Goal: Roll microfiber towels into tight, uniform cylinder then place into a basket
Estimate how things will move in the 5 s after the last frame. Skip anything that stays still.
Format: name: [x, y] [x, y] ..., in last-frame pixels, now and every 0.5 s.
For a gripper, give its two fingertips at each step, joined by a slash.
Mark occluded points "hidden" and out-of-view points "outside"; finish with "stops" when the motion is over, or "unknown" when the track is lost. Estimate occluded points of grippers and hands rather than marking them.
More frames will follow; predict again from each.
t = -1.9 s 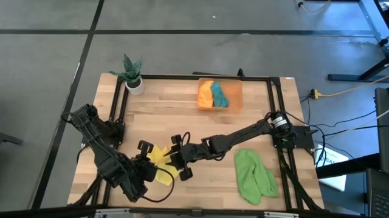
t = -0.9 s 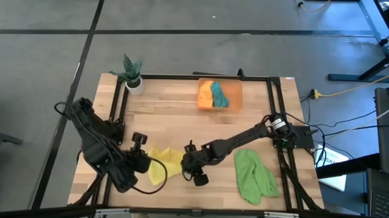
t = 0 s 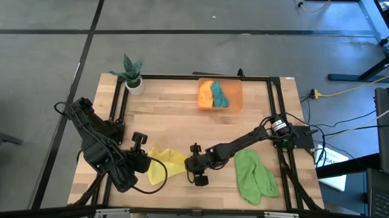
yellow microfiber towel: [165, 163] [169, 163] [178, 155] [185, 140] [183, 130] [177, 125] [174, 114] [175, 119] [185, 137] [192, 148] [192, 148]
robot's left gripper: [148, 158]/[148, 158] [148, 158]/[148, 158] [154, 151]/[154, 151] [159, 130]/[159, 130] [158, 119]/[158, 119] [144, 112]/[144, 112] [145, 99]/[145, 99] [147, 111]/[147, 111] [142, 141]/[142, 141] [151, 160]/[151, 160] [160, 157]/[160, 157]
robot's right gripper: [189, 171]/[189, 167] [193, 165]/[193, 165] [200, 146]/[200, 146] [209, 131]/[209, 131] [211, 128]/[211, 128] [212, 120]/[212, 120] [211, 104]/[211, 104] [208, 113]/[208, 113] [219, 149]/[219, 149] [215, 157]/[215, 157] [215, 157]/[215, 156]

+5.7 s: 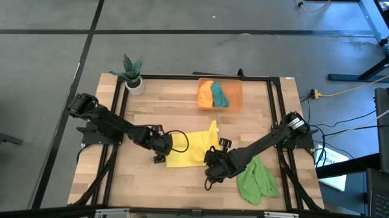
yellow microfiber towel: [192, 148] [192, 148] [192, 149] [192, 149] [191, 147] [190, 142] [187, 138] [186, 136] [186, 141] [186, 144] [187, 146]
robot's left gripper: [165, 144]/[165, 147] [166, 148]/[166, 150] [165, 151]/[165, 152] [165, 150]/[165, 150] [165, 144]/[165, 144] [165, 142]/[165, 142] [159, 132]/[159, 132] [160, 134]/[160, 134] [153, 152]/[153, 152] [152, 161]/[152, 161] [152, 162]/[152, 162]
robot's right gripper: [214, 157]/[214, 157] [214, 157]/[214, 157] [214, 157]/[214, 157] [213, 156]/[213, 155] [211, 145]/[211, 144] [211, 130]/[211, 130] [210, 127]/[210, 127] [211, 135]/[211, 135] [209, 158]/[209, 157] [209, 164]/[209, 163] [216, 174]/[216, 169]

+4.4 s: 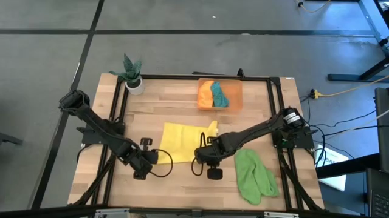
yellow microfiber towel: [186, 144] [187, 146] [188, 148] [189, 148] [189, 148] [189, 148] [188, 148] [188, 145] [178, 139] [170, 132] [167, 115]
robot's left gripper: [152, 161]/[152, 161] [152, 162]/[152, 162] [152, 161]/[152, 161] [153, 161]/[153, 161] [153, 161]/[153, 161] [153, 161]/[153, 161] [153, 161]/[153, 161] [153, 154]/[153, 154] [150, 131]/[150, 131] [146, 111]/[146, 111] [138, 93]/[138, 93]
robot's right gripper: [209, 163]/[209, 162] [214, 174]/[213, 168] [219, 175]/[219, 170] [222, 180]/[222, 175] [222, 178]/[223, 172] [222, 174]/[222, 169] [221, 172]/[221, 172] [222, 160]/[222, 160] [202, 141]/[202, 141] [202, 117]/[202, 117] [203, 104]/[203, 104]

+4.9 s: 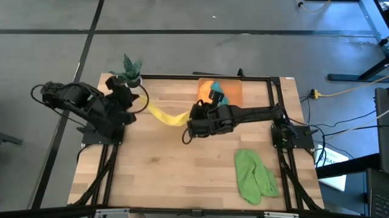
yellow microfiber towel: [167, 114] [168, 116] [171, 127] [175, 137] [176, 137] [176, 131] [177, 127] stops
robot's left gripper: [139, 96]/[139, 96] [139, 98]/[139, 98] [140, 125]/[140, 125] [139, 154]/[139, 154] [145, 147]/[145, 147] [139, 130]/[139, 130] [140, 124]/[140, 124] [142, 121]/[142, 121] [142, 117]/[144, 119] [151, 129]/[153, 130] [147, 134]/[148, 136]
robot's right gripper: [203, 107]/[203, 107] [203, 113]/[203, 113] [210, 138]/[210, 138] [215, 157]/[215, 157] [211, 142]/[211, 142] [209, 122]/[209, 122] [213, 113]/[213, 113] [211, 114]/[211, 113] [208, 117]/[210, 112] [203, 131]/[205, 126] [207, 140]/[208, 135]

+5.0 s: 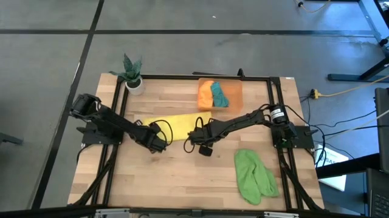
yellow microfiber towel: [176, 127] [172, 131] [172, 138] [170, 142] [168, 146] [169, 151] stops
robot's left gripper: [147, 134]/[148, 136] [144, 145]/[145, 147] [150, 161]/[151, 163] [154, 164]/[155, 167] [142, 152]/[143, 154] [144, 167]/[145, 169] [147, 172]/[148, 174] [149, 172]/[150, 174] [147, 172]/[147, 175] [143, 175]/[143, 178] [142, 176]/[142, 179]
robot's right gripper: [207, 140]/[208, 135] [206, 131]/[208, 126] [200, 127]/[201, 123] [197, 133]/[199, 128] [189, 142]/[191, 136] [191, 138]/[192, 133] [189, 129]/[190, 124] [183, 122]/[185, 117] [175, 153]/[174, 147] [169, 187]/[166, 181] [170, 189]/[167, 183]

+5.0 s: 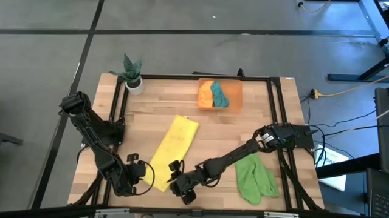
robot's right gripper: [170, 189]/[167, 183] [170, 192]/[167, 187] [167, 189]/[164, 184] [167, 190]/[164, 184] [166, 186]/[166, 186] [165, 185]/[165, 185] [164, 181]/[164, 181] stops

